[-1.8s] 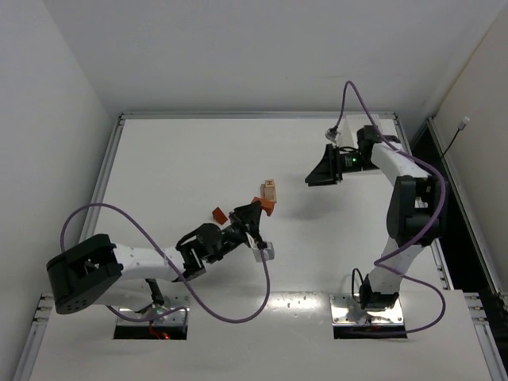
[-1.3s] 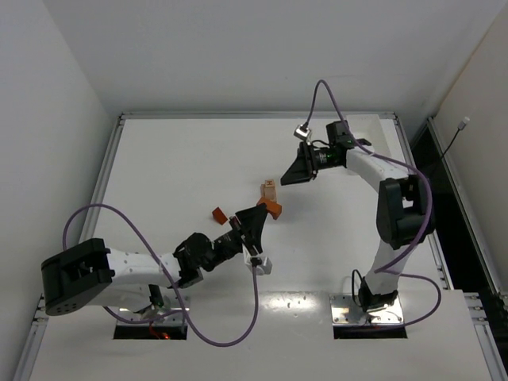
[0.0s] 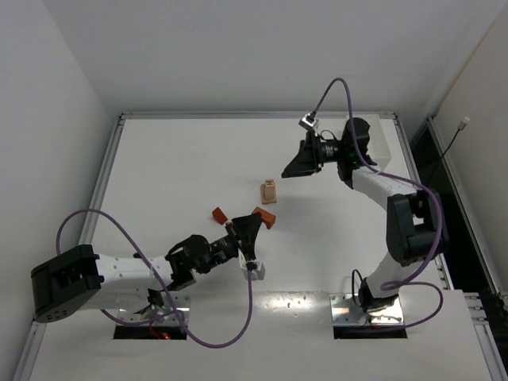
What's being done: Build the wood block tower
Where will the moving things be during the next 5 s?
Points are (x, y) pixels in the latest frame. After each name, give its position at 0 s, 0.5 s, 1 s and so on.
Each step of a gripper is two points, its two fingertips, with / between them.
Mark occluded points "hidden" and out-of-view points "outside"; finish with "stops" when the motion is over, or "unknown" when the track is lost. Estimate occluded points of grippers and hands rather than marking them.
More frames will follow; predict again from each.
red-brown arch block: (264, 217) (265, 217) (267, 216) (268, 214) (268, 208) (269, 204) (269, 201) (269, 201) (274, 200) (300, 194) (292, 186)
robot's left gripper: (263, 218)/(263, 219) (264, 217)/(265, 219) (267, 217)/(267, 219) (268, 216)/(268, 217) (270, 208)/(271, 209) (271, 206)/(271, 208) (271, 205)/(272, 206) (271, 204)/(272, 206) (267, 197)/(273, 212) (250, 164)/(265, 181) (199, 153)/(220, 160)
robot's right gripper: (286, 174)/(283, 177) (292, 183)/(299, 179) (282, 213)/(284, 199) (275, 215)/(277, 201) (271, 214)/(273, 202) (271, 214)/(274, 204) (272, 213)/(275, 201) (273, 209)/(275, 204) (276, 210)/(278, 205) (304, 202)/(309, 200) (285, 188)/(290, 187)

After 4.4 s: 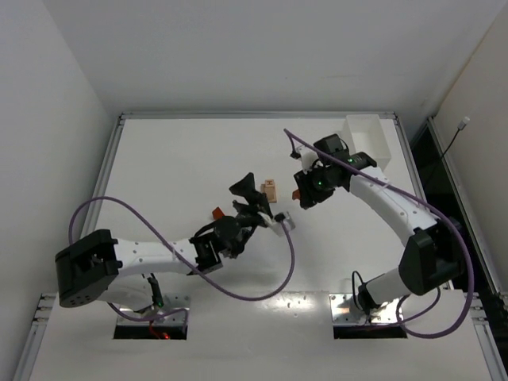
red-brown arch block: (302, 195) (292, 186) hidden hidden (269, 181) stops
robot's left gripper: (255, 176)/(266, 193) (206, 150)/(228, 160) (177, 154)/(197, 157) (174, 150)/(193, 153) stops
robot's right gripper: (301, 205)/(306, 202) (291, 191)/(297, 189) (274, 186)/(280, 185) (267, 180)/(273, 180) (266, 185)/(272, 185) stops

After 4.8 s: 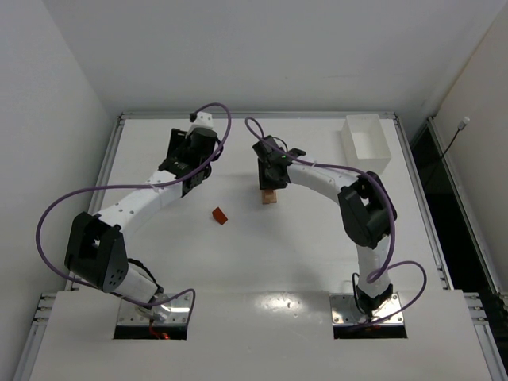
robot's left gripper: (174, 151)/(192, 154) (175, 151)/(192, 153) (176, 151)/(193, 154) (171, 149)/(189, 150) (108, 172)/(127, 164) (177, 186)/(194, 196) (210, 218)/(213, 231) (215, 202)/(219, 207) (214, 211)/(218, 216) stops
robot's right gripper: (264, 188)/(270, 188) (264, 191)/(274, 191) (261, 196)/(279, 192) (260, 188)/(278, 179) (237, 207)/(244, 190) (265, 193)/(279, 180) (325, 181)/(344, 175) (327, 184)/(346, 178) (324, 187)/(343, 181) stops

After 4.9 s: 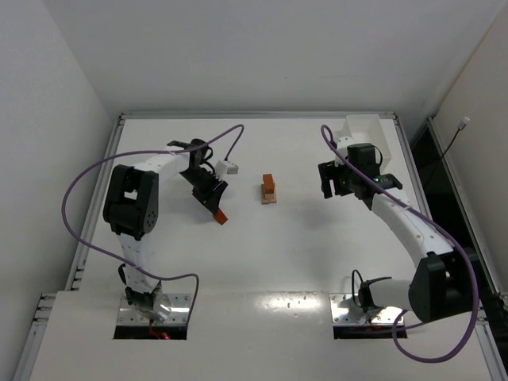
red-brown triangular block: (220, 215) (219, 216) (216, 202) (221, 192) (232, 191) (256, 191) (268, 192) (264, 199) stops
robot's left gripper: (214, 210)/(217, 213) (218, 210)/(219, 211) (217, 208)/(217, 208) (220, 186)/(220, 186) (230, 198)/(230, 198) (255, 195)/(255, 195) (263, 197)/(263, 197) (259, 207)/(259, 207) stops
robot's right gripper: (322, 188)/(341, 182) (322, 188)/(340, 183) (320, 188)/(337, 182) (297, 186)/(310, 181) (287, 171)/(291, 169) (282, 187)/(278, 178) (279, 197)/(274, 188) (276, 195)/(271, 187) (273, 195)/(267, 187) (270, 196)/(265, 189) (267, 200)/(263, 195)

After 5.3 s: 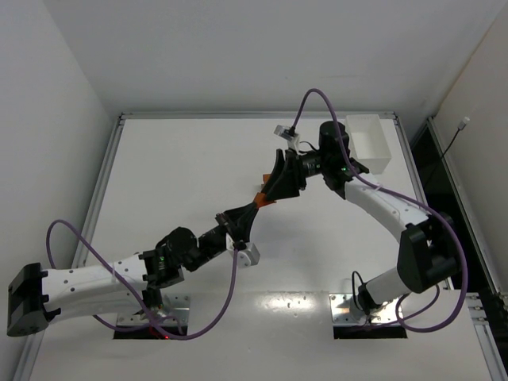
red-brown triangular block: (264, 199) (264, 200) (265, 198) (273, 192) (276, 188) (274, 185) (265, 182) (264, 173) (270, 173) (271, 175) (270, 177)
robot's left gripper: (259, 208)/(259, 208) (260, 208)/(260, 208) (253, 196)/(265, 222) (217, 166)/(243, 189) (173, 171)/(205, 180) (160, 180)/(191, 184) (156, 185)/(187, 189) (154, 186)/(184, 189) (156, 186)/(186, 190) stops
robot's right gripper: (266, 201)/(262, 197) (265, 202)/(263, 199) (265, 201)/(263, 198) (274, 191)/(278, 188) (277, 186)/(284, 184) (272, 187)/(279, 185) (263, 185)/(269, 183) (261, 174)/(267, 172) (270, 172)/(276, 170) (269, 175)/(275, 172) (267, 176)/(273, 174)

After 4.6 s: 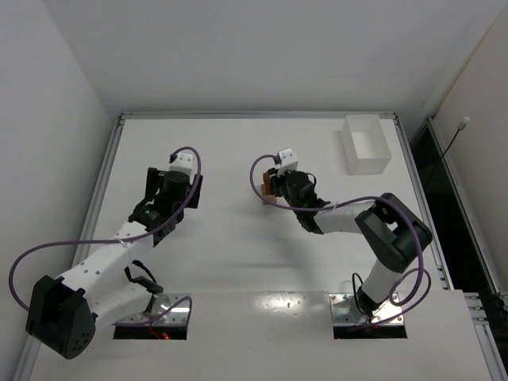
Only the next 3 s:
robot's left gripper: (159, 186)/(188, 191) (159, 186)/(188, 190) (158, 186)/(187, 190) (158, 185)/(187, 190) (159, 185)/(188, 190) (168, 183)/(196, 188) (177, 184)/(204, 188)
robot's right gripper: (269, 176)/(275, 174) (267, 177)/(273, 175) (266, 180)/(272, 177) (263, 181)/(274, 177) (260, 177)/(275, 169) (282, 157)/(297, 151) (343, 172)/(360, 169)

